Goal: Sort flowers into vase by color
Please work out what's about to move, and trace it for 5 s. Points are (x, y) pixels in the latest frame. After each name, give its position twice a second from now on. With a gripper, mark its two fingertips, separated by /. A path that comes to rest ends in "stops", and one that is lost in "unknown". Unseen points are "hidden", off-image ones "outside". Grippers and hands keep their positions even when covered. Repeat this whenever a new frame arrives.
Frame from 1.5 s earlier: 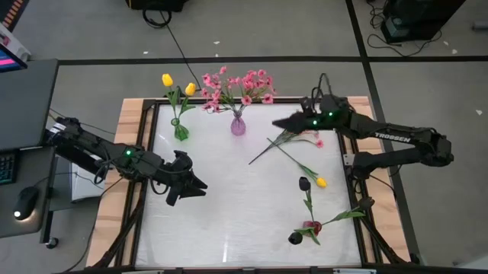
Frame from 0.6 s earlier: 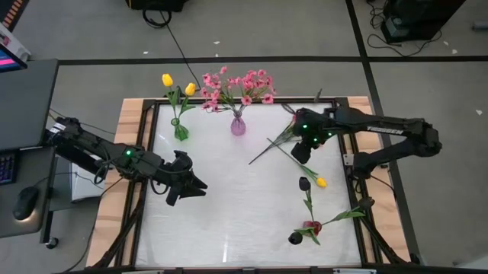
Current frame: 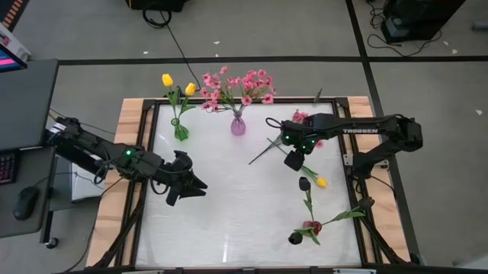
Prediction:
yellow tulip: (301, 165) (301, 165) (301, 165) (301, 165) (301, 165) (302, 167) (306, 169) (310, 171) (306, 172) (303, 173) (297, 174)
robot's right gripper: (294, 161)/(299, 153) (305, 169)/(311, 162) (303, 172)/(310, 166) (301, 177)/(306, 170) (302, 174)/(305, 170) (305, 174)/(306, 173) (308, 173)/(309, 173) (316, 175)/(317, 175) (309, 175)/(309, 174) (308, 177)/(308, 176) (303, 181)/(303, 180)

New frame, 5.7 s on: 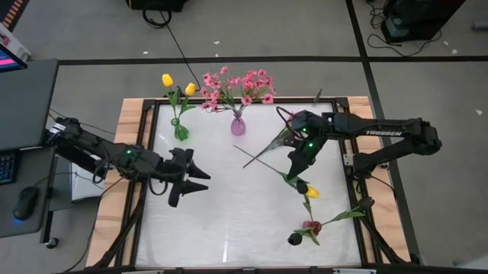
yellow tulip: (284, 175) (284, 174) (283, 174) (288, 171) (294, 165) (307, 161) (294, 151) (278, 161) (253, 164) (239, 164) (238, 162)
black tulip: (307, 200) (299, 198) (291, 195) (291, 193) (293, 192) (293, 192) (293, 192) (293, 192) (291, 193) stops
robot's left gripper: (211, 179)/(209, 189) (212, 174)/(210, 186) (212, 172)/(210, 184) (213, 169)/(211, 181) (213, 166)/(212, 178) (213, 166)/(212, 178) (211, 160)/(211, 172) (210, 151)/(212, 163) stops
robot's right gripper: (289, 180)/(289, 180) (283, 178)/(283, 178) (286, 179)/(287, 179) (292, 179)/(292, 179) (295, 170)/(295, 170) (309, 165)/(310, 166) (296, 154)/(296, 155) (278, 161)/(278, 162) (253, 165)/(254, 165) (237, 166)/(237, 167) (240, 158)/(240, 159)

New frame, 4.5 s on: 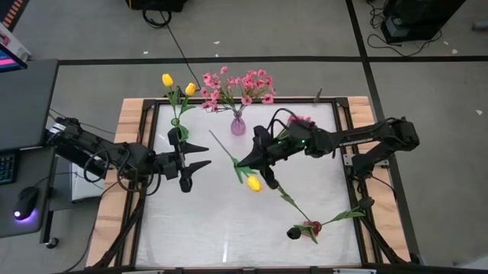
yellow tulip: (239, 164) (238, 162) (236, 160) (235, 158) stops
black tulip: (286, 196) (289, 193) (292, 191) stops
robot's left gripper: (210, 150)/(212, 162) (210, 150)/(212, 162) (210, 150)/(212, 162) (217, 151)/(219, 161) (231, 147)/(232, 157) (232, 140)/(234, 149) (233, 141)/(235, 151) stops
robot's right gripper: (237, 166)/(237, 167) (240, 158)/(240, 159) (238, 155)/(238, 156) (234, 158)/(234, 159) stops

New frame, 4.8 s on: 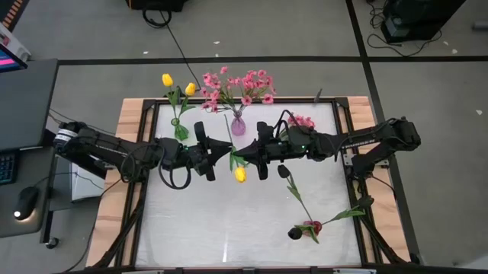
yellow tulip: (235, 154) (235, 155) (235, 156) (236, 157) (236, 157) (236, 158) (236, 156) (226, 149) (201, 137) (171, 124) (152, 116)
robot's left gripper: (234, 145)/(234, 148) (237, 147)/(237, 150) (237, 146)/(237, 150) (237, 146)/(237, 149) (237, 148)/(237, 149) (237, 148)/(237, 149) (236, 147)/(236, 147) (232, 143)/(232, 143) (208, 128)/(208, 128) (179, 117)/(179, 117) (162, 116)/(162, 116)
robot's right gripper: (233, 155)/(234, 156) (234, 158)/(234, 159) (234, 160)/(234, 160) (234, 160)/(234, 160) (234, 160)/(234, 160) (234, 158)/(234, 161) (233, 155)/(235, 165) (239, 142)/(238, 152) (251, 125)/(249, 133) (254, 119)/(251, 127) (254, 116)/(251, 122)

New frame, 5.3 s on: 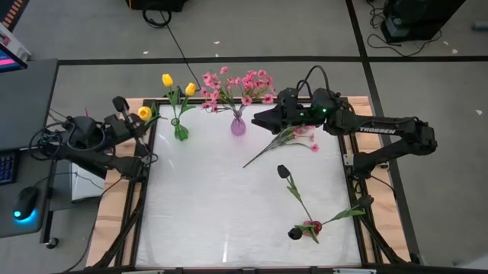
yellow tulip: (150, 116) (151, 117) (153, 122) (154, 125) (155, 124) (156, 123) (159, 117) (158, 116) (160, 116) stops
robot's left gripper: (162, 116)/(162, 116) (163, 117)/(163, 117) (163, 120)/(163, 121) (166, 126)/(166, 127) (169, 124)/(169, 125) (165, 121)/(165, 121) (167, 116)/(168, 116) stops

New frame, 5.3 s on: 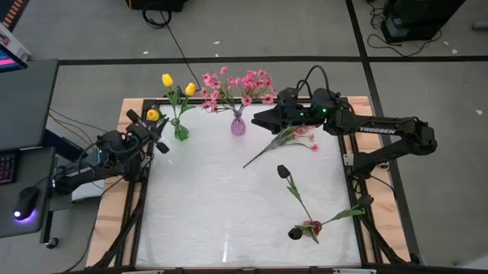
robot's left gripper: (168, 115)/(170, 118) (167, 115)/(171, 119) (167, 116)/(171, 119) (167, 116)/(170, 119) (166, 115)/(172, 121) (166, 116)/(173, 123) (165, 122)/(170, 128) (170, 133)/(173, 139) (174, 151)/(173, 157) (180, 151)/(179, 154) (186, 145)/(184, 153)

